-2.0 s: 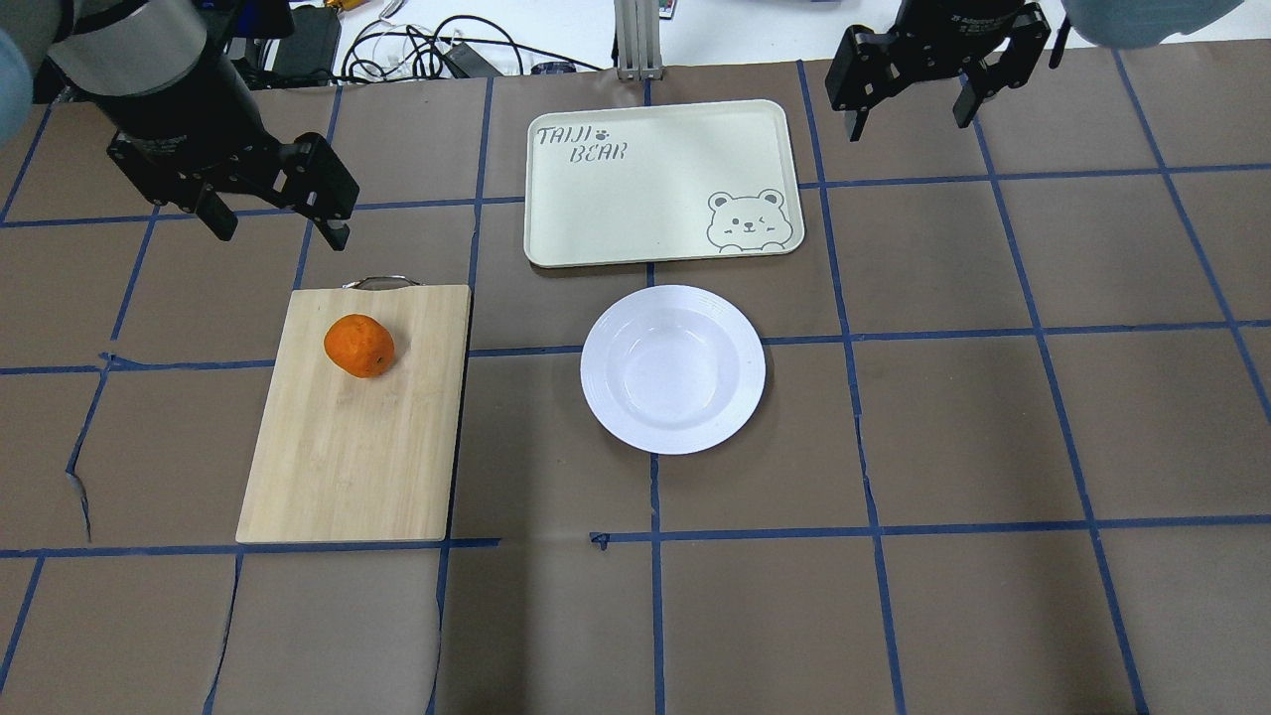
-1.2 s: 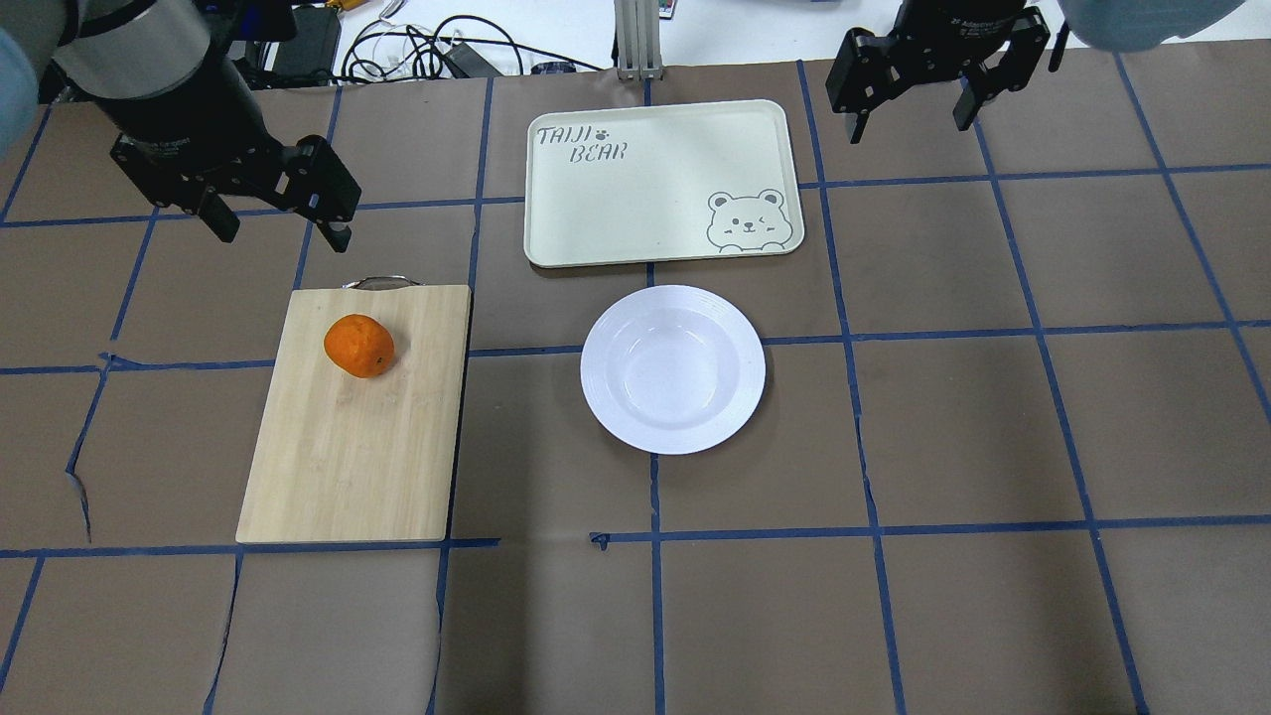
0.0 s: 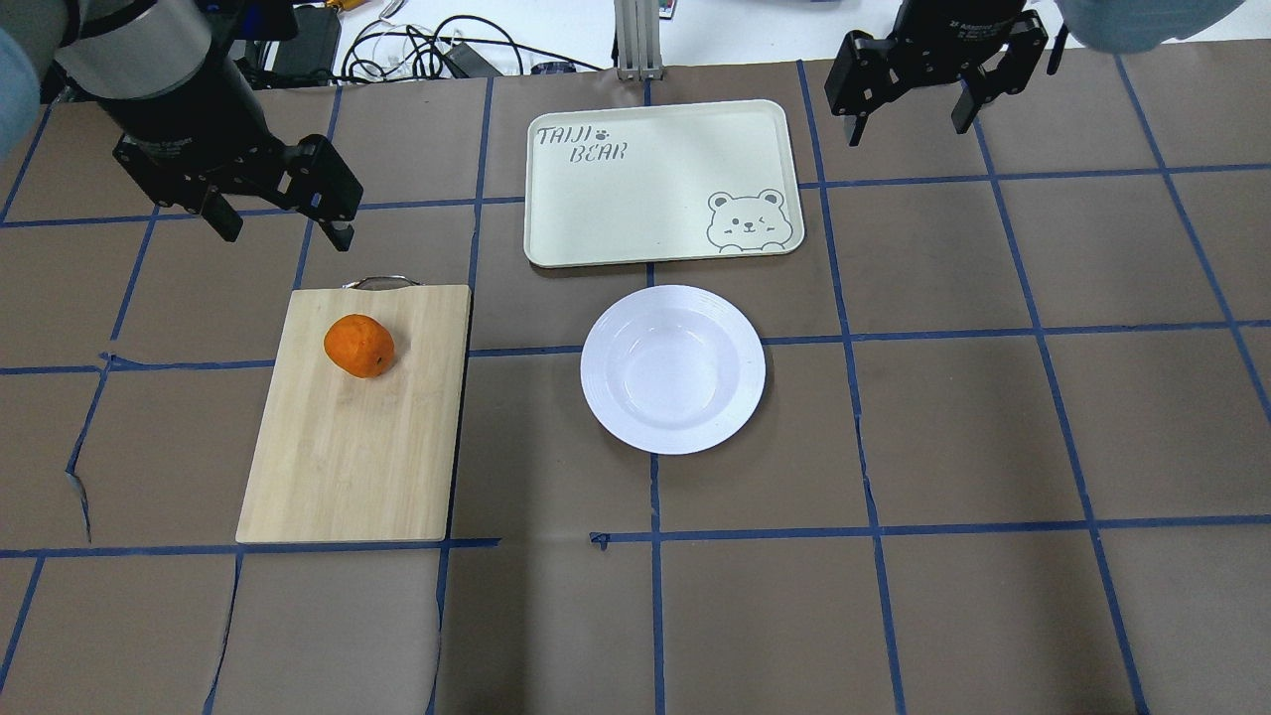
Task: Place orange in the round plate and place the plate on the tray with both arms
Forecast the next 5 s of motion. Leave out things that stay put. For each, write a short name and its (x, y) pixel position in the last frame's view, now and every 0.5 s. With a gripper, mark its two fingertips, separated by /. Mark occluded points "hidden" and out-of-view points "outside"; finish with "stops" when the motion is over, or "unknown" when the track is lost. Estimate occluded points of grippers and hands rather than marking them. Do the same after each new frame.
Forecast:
orange: (359, 346) (359, 346) (359, 346) (359, 346) (359, 346) (359, 346) (361, 345) (368, 341) (372, 307) (434, 262) (573, 273)
robot's left gripper: (240, 234)/(342, 241) (239, 238)/(341, 246) (222, 251)/(321, 253) (231, 273)/(321, 259) (275, 291)/(352, 260) (302, 317)/(371, 280) (327, 348)/(391, 312) (336, 362)/(399, 329) (345, 344)/(393, 316) (409, 276)/(449, 240) (548, 289)/(586, 249)
robot's right gripper: (854, 138)/(953, 127) (854, 138)/(953, 127) (855, 139)/(954, 129) (856, 140)/(955, 130) (856, 140)/(955, 130) (856, 141)/(954, 132) (857, 143)/(955, 133) (857, 144)/(955, 134) (857, 144)/(955, 135) (857, 152)/(955, 143) (858, 163)/(954, 155)

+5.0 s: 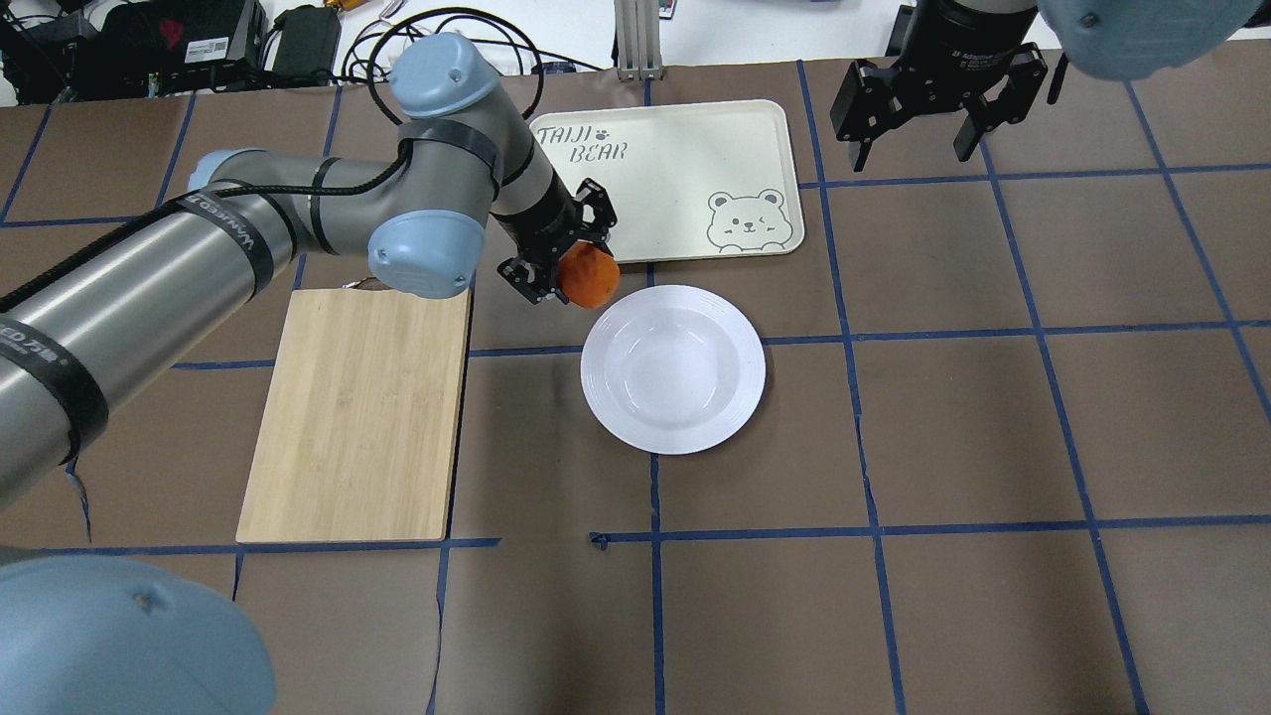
orange: (588, 276) (640, 316) (658, 339) (662, 358) (667, 379) (675, 391) (672, 389) (673, 389) (672, 389) (671, 389) (666, 372)
robot's left gripper: (560, 294)/(598, 254) (625, 343)/(664, 305) (634, 351)/(675, 311) (624, 337)/(677, 286) (536, 285)/(597, 240) (401, 215)/(475, 181) (318, 188)/(399, 154) (271, 224)/(363, 202) (226, 218)/(326, 201) (232, 213)/(331, 194) (240, 220)/(339, 201)
robot's right gripper: (858, 164)/(955, 155) (859, 165)/(955, 156) (858, 165)/(955, 156) (858, 168)/(954, 159) (812, 182)/(899, 185) (756, 246)/(828, 259) (730, 310)/(794, 327) (713, 339)/(772, 359) (700, 354)/(758, 374) (702, 364)/(750, 381) (714, 370)/(726, 374)

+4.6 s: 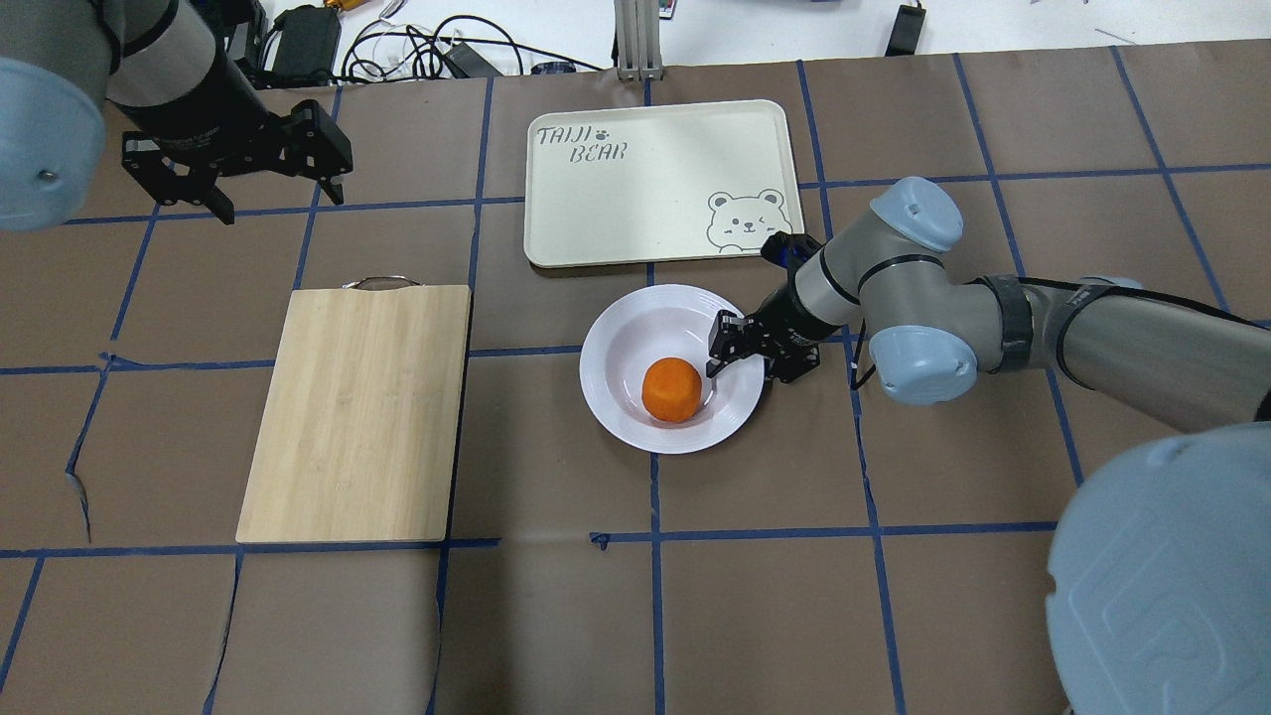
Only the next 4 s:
orange: (671, 389) (664, 366) (659, 326) (654, 237) (647, 170) stops
white round plate: (673, 369) (669, 348) (665, 308) (663, 220) (659, 154) stops
robot's right gripper: (705, 367)/(744, 381) (716, 364)/(723, 366) (718, 325)/(723, 327) (716, 213)/(720, 216) (708, 165)/(711, 167) (707, 160)/(722, 169) (740, 116)/(803, 130) (815, 86)/(898, 81) (862, 136)/(959, 122)

